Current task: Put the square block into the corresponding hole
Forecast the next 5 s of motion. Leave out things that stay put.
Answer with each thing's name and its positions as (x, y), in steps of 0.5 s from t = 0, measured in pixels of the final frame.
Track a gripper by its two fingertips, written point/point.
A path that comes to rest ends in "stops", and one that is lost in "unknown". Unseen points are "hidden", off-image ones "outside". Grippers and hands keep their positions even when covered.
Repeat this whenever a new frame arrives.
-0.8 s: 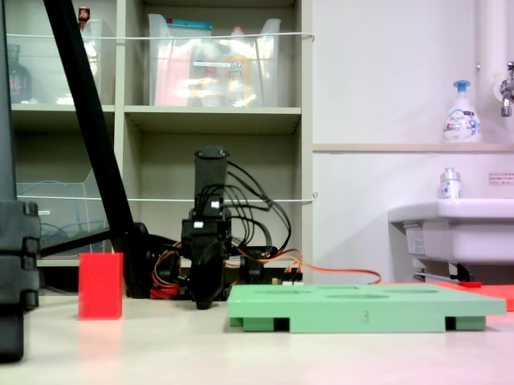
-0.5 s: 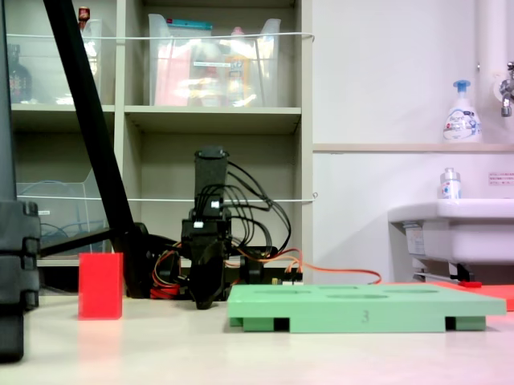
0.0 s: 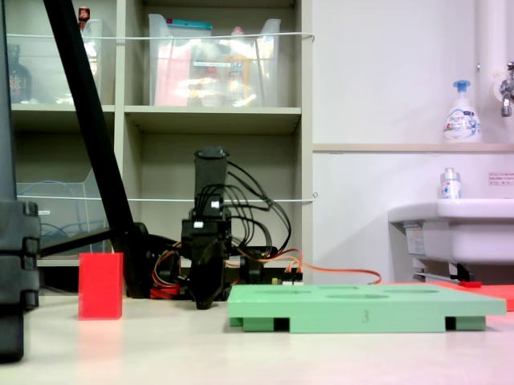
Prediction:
red square block: (100, 286) (100, 286) (100, 286) (100, 286) (100, 286) (111, 286) (117, 284) (124, 273) (226, 240) (325, 235) (335, 243)
gripper: (211, 345)/(210, 324) (189, 344)/(192, 324) (185, 293)/(189, 292) (172, 227)/(179, 231) (155, 237)/(154, 250) (153, 259)/(149, 278) (155, 271)/(152, 288) (157, 257)/(158, 267) (198, 228)/(226, 228) (273, 236)/(314, 237) (305, 248)/(343, 249)

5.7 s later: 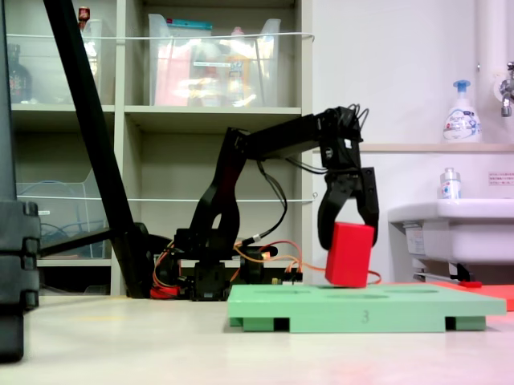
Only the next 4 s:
red square block: (349, 255) (345, 255) (341, 258) (342, 271) (341, 279) (338, 282) stops
gripper: (296, 251)/(333, 253) (291, 251)/(328, 254) (287, 253)/(325, 257) (290, 264)/(327, 268) (284, 267)/(330, 275) (260, 206)/(331, 204) (201, 180)/(215, 147) (208, 272)/(214, 255) (213, 345)/(213, 319)

